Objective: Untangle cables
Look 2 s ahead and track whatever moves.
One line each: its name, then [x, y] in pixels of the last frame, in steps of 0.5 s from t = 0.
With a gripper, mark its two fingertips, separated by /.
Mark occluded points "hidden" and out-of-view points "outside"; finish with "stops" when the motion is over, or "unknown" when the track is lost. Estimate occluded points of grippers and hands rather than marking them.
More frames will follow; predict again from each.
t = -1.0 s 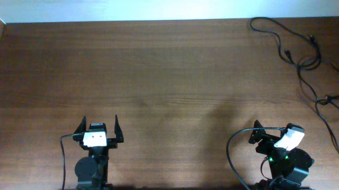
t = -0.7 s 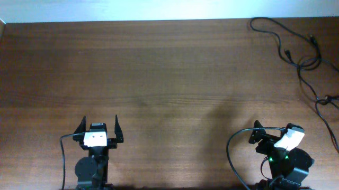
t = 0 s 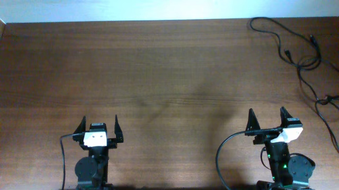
robot's right gripper: [252, 109]/[281, 108] [245, 112]/[275, 108] [243, 115]/[271, 113] stops

